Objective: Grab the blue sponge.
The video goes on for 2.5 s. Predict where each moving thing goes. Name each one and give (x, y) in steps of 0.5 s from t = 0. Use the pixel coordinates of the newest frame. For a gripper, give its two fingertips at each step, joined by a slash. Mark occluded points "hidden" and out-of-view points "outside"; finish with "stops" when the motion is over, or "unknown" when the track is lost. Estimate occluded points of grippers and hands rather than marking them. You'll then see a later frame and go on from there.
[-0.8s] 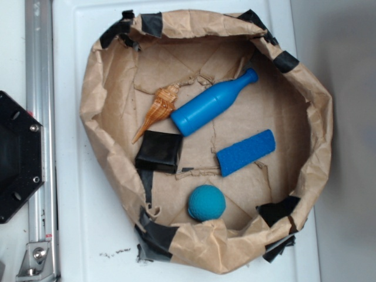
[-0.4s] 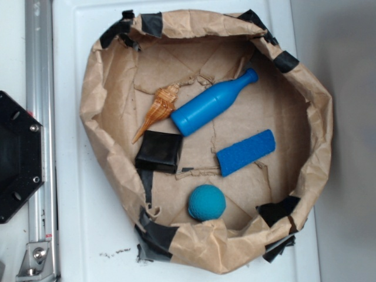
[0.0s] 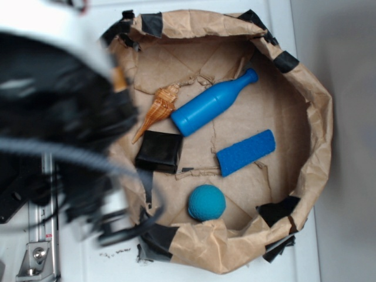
blue sponge: (246, 153) (246, 153) (246, 154) (238, 146) (225, 133) (215, 122)
black robot gripper: (73, 94)/(82, 170) (143, 113)/(153, 170) (212, 131)/(223, 169) (232, 130)/(244, 162) (219, 117)/(232, 150) (209, 106)/(222, 140)

